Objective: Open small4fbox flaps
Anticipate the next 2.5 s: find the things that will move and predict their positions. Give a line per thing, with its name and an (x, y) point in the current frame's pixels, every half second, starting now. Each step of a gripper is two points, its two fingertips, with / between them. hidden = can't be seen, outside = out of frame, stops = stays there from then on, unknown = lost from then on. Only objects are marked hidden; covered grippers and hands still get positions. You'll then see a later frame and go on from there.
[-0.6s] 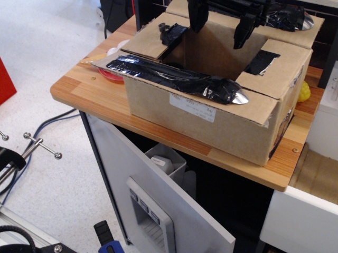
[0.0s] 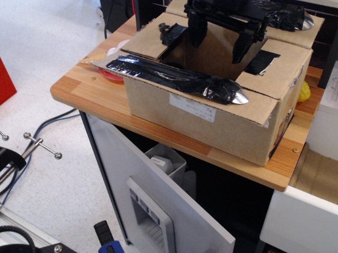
cardboard box with taped flaps: (213, 80) (214, 80) (215, 79) (219, 79) stops
black robot gripper: (195, 48)/(234, 64) (199, 60)/(238, 75) (204, 64)/(242, 78) (231, 44)/(271, 56) (291, 52)/(319, 66) (312, 58)/(337, 72)

